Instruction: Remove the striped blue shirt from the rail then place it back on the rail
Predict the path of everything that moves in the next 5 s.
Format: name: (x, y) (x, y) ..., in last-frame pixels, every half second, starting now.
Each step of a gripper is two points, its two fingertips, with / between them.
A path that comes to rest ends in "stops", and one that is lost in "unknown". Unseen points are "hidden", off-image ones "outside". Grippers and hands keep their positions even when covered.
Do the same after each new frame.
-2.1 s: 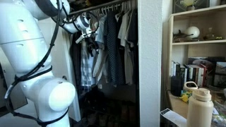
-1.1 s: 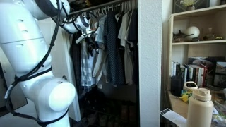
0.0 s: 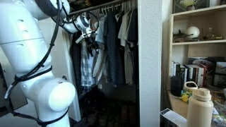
gripper: (98, 54)/(93, 57) (98, 54)/(93, 56) (101, 41)/(97, 45) (102, 29)/(98, 34) (102, 23)/(98, 27) (101, 18)/(97, 22) (104, 16)/(100, 21) (105, 19)/(100, 23) (104, 20)/(99, 24) stops

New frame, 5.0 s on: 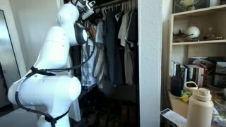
gripper: (103, 21)/(98, 25) (105, 24)/(99, 28) (103, 22)/(98, 26) (102, 21)/(97, 26) (105, 25)/(99, 29) (104, 27)/(102, 29) (105, 28)/(105, 29) (107, 27)/(106, 28) (106, 26)/(105, 27) (105, 24)/(105, 25) (104, 23)/(104, 23)

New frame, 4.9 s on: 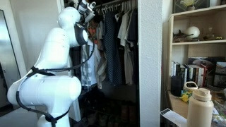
striped blue shirt: (104, 46) (104, 45) (104, 45) (103, 45) (102, 44) (101, 44) (101, 44) (99, 42) (97, 41) (95, 40) (91, 40)
gripper: (104, 23)/(104, 23) (104, 22)/(103, 22) (103, 21)/(102, 22) (102, 20)/(101, 20) (100, 18)/(100, 19) (99, 18)/(99, 18) (98, 17)/(98, 18) (96, 15)/(96, 15) (92, 13)/(92, 14) (85, 13)/(84, 14) (73, 15)/(73, 15)

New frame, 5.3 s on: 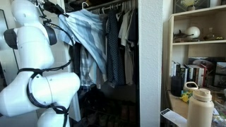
striped blue shirt: (88, 40) (88, 39) (83, 37) (74, 36) (70, 38) (70, 39) (77, 40) (85, 42) (89, 42) (92, 42) (95, 42)
gripper: (69, 17)/(69, 17) (69, 17)/(69, 18) (62, 13)/(62, 13) (47, 5)/(47, 6) (43, 1)/(43, 2) outside outside (75, 3)/(74, 4) (82, 6)/(82, 7) (89, 5)/(88, 6) (93, 5)/(93, 6)

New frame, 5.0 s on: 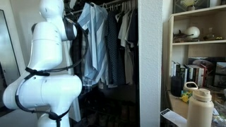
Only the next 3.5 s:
gripper: (93, 5)/(93, 6) (96, 5)/(96, 5) (96, 4)/(96, 5) (98, 4)/(98, 4) (100, 5)/(99, 6) (102, 7)/(101, 8) (100, 4)/(98, 7) outside/(81, 5)

